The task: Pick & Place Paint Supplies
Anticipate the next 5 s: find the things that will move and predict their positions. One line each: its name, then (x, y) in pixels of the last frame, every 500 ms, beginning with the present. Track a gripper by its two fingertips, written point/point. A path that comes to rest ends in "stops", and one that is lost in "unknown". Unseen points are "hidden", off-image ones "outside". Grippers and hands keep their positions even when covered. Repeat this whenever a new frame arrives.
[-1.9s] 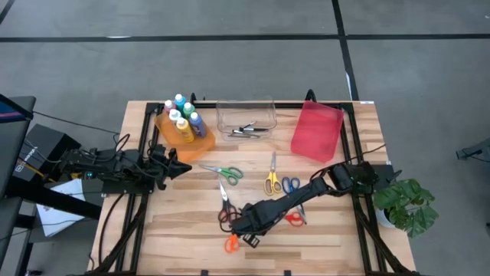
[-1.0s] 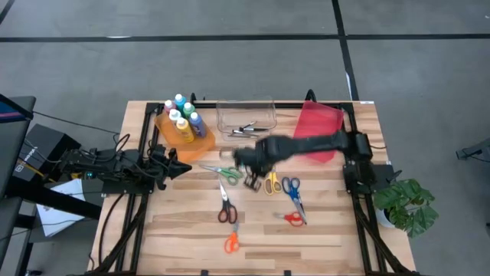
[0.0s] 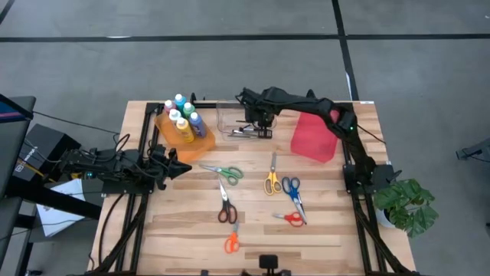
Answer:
black and silver pen: (250, 122) (249, 120) (249, 117) (250, 111) stops
black and silver pen: (300, 203) (300, 203) (300, 203) (300, 203) (300, 203) (300, 203) (301, 204) (310, 208) (315, 210) (303, 208) (276, 175)
robot's right gripper: (263, 123)/(263, 123) (261, 121)/(261, 121) (260, 124)/(260, 117) (263, 127)/(266, 117) (293, 162)/(298, 153) (304, 192)/(313, 185) (299, 201)/(306, 196) (304, 200)/(307, 198) (306, 199)/(306, 199) (298, 196)/(298, 196) (272, 165)/(272, 165)

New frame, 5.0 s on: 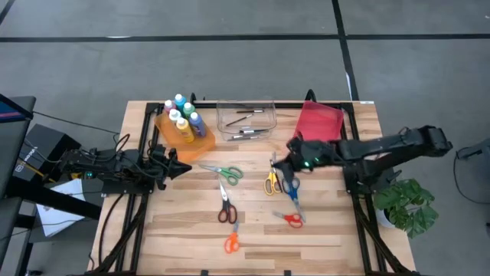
black and silver pen: (276, 175) (252, 117) (252, 114) (255, 121) stops
robot's right gripper: (272, 165)/(272, 165) (246, 120)/(246, 120) (242, 110)/(242, 110) (246, 122)/(246, 121) (247, 121)/(247, 114) (264, 137)/(268, 127) (298, 184)/(305, 176) (298, 188)/(306, 182) (292, 185)/(301, 180) (289, 184)/(298, 179) (295, 183)/(295, 183)

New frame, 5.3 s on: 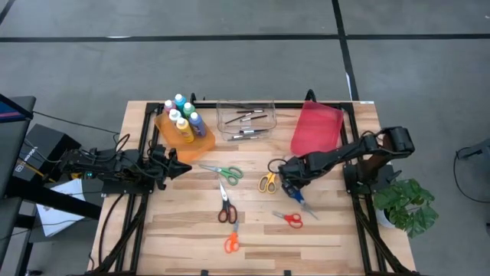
blue scissors: (298, 197) (294, 195) (289, 184) (285, 173) (286, 152) (301, 124) (313, 113) (311, 123) (309, 129) stops
robot's right gripper: (297, 183)/(297, 183) (292, 179)/(292, 179) (279, 167)/(279, 167) (280, 155)/(280, 155) (284, 152)/(283, 152) (304, 102)/(304, 102) (327, 103)/(327, 104) (320, 114)/(320, 115) (317, 121)/(318, 121) (311, 119)/(319, 120) (286, 124)/(289, 120)

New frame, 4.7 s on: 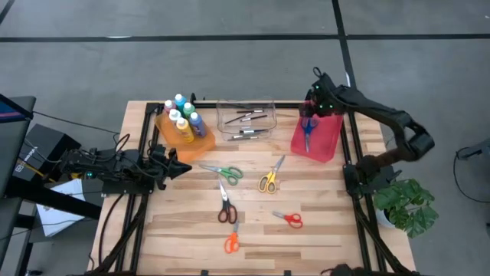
robot's right gripper: (304, 113)/(313, 113) (286, 135)/(284, 130) (294, 169)/(282, 162) (283, 207)/(274, 200) (281, 210)/(286, 202) (269, 196)/(279, 192) (270, 191)/(280, 188) (269, 186)/(279, 183) (271, 187)/(278, 185) (274, 189)/(275, 189) (270, 192)/(270, 192)

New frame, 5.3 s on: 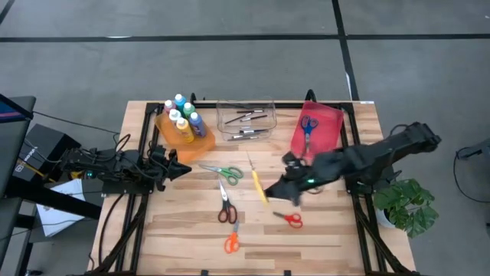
yellow scissors: (258, 182) (286, 172) (284, 143) (281, 115) (288, 104) (307, 118) (319, 128) (323, 132) (325, 135) (324, 138) (323, 141)
robot's right gripper: (263, 193)/(263, 193) (285, 191)/(284, 190) (274, 179)/(274, 178) (268, 120)/(268, 120) (292, 117)/(292, 117) (307, 136)/(307, 136) (320, 140)/(321, 140) (324, 140)/(325, 140) (325, 146)/(326, 146) (326, 147)/(327, 147) (323, 152)/(325, 152)

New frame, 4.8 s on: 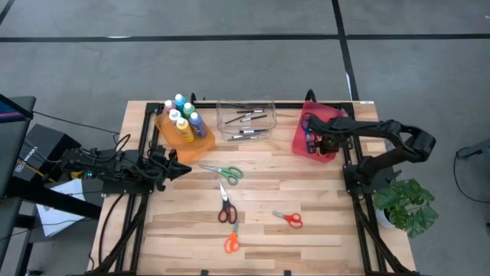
robot's right gripper: (324, 151)/(326, 151) (321, 150)/(324, 150) (314, 142)/(323, 140) (302, 123)/(311, 121) (286, 177)/(294, 172) (292, 222)/(299, 214) (301, 217)/(307, 208) (296, 214)/(302, 205) (294, 216)/(299, 209) (296, 217)/(301, 209) (300, 216)/(303, 211)

